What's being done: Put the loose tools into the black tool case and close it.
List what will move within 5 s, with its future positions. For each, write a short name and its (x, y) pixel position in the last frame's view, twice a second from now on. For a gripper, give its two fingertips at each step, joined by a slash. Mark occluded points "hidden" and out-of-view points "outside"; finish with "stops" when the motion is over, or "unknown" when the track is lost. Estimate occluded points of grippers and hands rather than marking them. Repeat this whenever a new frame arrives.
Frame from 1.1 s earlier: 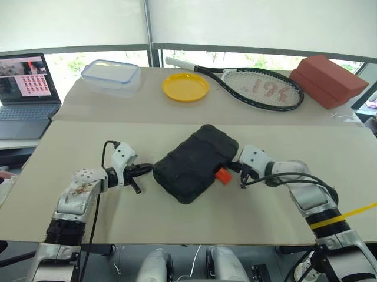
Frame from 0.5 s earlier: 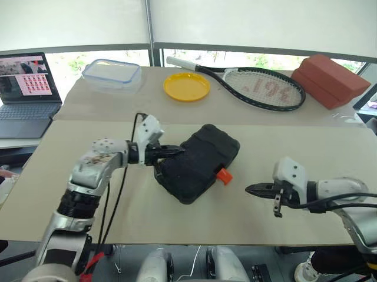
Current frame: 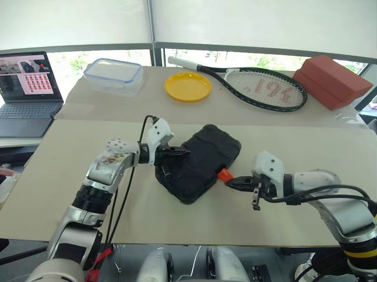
left gripper: (191, 152)/(188, 150) (193, 155)/(191, 153) (195, 157)/(193, 155) (197, 158)/(194, 156) (196, 159)/(194, 157) stops
right gripper: (225, 184)/(227, 182) (223, 182)/(225, 180) (218, 176)/(221, 174) (226, 179)/(228, 177) (230, 184)/(235, 179) (224, 187)/(231, 179) (219, 187)/(227, 179) (217, 185)/(224, 178) (217, 184)/(224, 176) (216, 182)/(225, 173) (222, 180)/(230, 172)

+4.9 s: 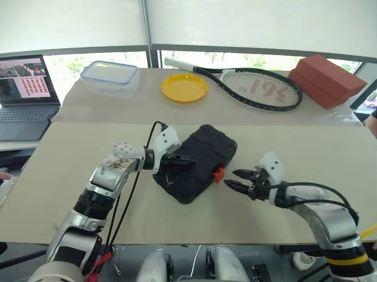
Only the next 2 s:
left gripper: (196, 162)/(194, 159) (196, 162)/(193, 160) (194, 162)/(191, 159) (184, 161)/(178, 153) (174, 160)/(166, 148)
right gripper: (223, 180)/(232, 172) (217, 178)/(222, 174) (214, 177)/(216, 174) (223, 182)/(227, 177) (232, 187)/(237, 180)

